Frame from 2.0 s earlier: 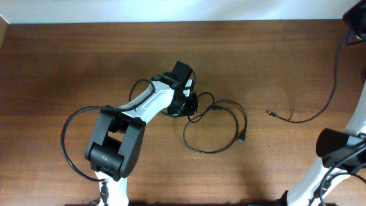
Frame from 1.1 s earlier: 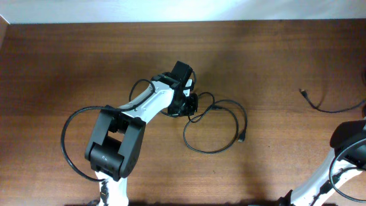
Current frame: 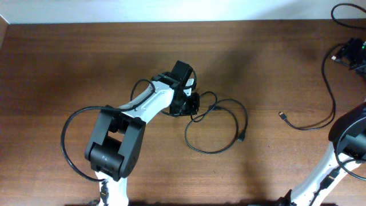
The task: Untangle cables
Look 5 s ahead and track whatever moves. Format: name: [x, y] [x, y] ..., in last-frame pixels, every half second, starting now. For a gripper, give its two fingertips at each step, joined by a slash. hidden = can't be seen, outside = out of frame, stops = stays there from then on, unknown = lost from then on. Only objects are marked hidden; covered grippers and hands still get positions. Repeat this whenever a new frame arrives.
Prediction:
coiled black cable: [217, 121] [221, 113] [230, 87] [232, 82] [250, 72] [285, 52] [303, 40] [284, 61] [282, 57] stops
robot's left gripper: [196, 113]/[196, 113] [205, 100]/[205, 100] [218, 69]/[218, 69] [224, 63]/[224, 63] [218, 75]/[232, 61] [194, 84]/[216, 79] [188, 87]/[211, 84] [186, 89]/[209, 86] [186, 90]/[209, 86] [186, 90]/[209, 86] [177, 96]/[202, 93]
robot's right gripper: [339, 56]/[357, 69] [274, 46]/[289, 60] [222, 49]/[236, 65] [227, 58]/[227, 58] [243, 52]/[243, 52] outside [318, 7]/[321, 9] [298, 21]/[318, 39] [292, 52]/[316, 68] [287, 54]/[312, 69] [287, 54]/[312, 68]

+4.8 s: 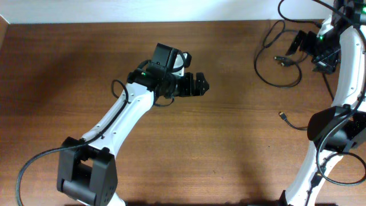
robot's left gripper: [184, 90]/[208, 87] [172, 85]/[200, 90] [128, 85]/[159, 92] [101, 114]/[131, 115] [107, 125]/[137, 126] stops
robot's right gripper: [287, 54]/[312, 69] [287, 54]/[312, 69] [287, 54]/[312, 69] [287, 54]/[312, 69] [287, 54]/[312, 69] [287, 54]/[312, 69] [287, 54]/[312, 69] [288, 54]/[314, 68] [293, 34]/[325, 46] [288, 73]/[318, 81] [283, 106]/[312, 109]

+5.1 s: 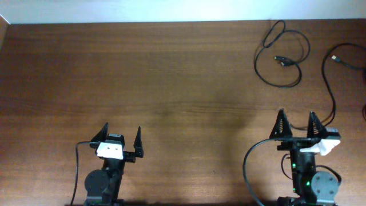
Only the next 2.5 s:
robot's right gripper: [282, 111]/[310, 113] [272, 119]/[298, 121] [270, 122]/[297, 126] stops

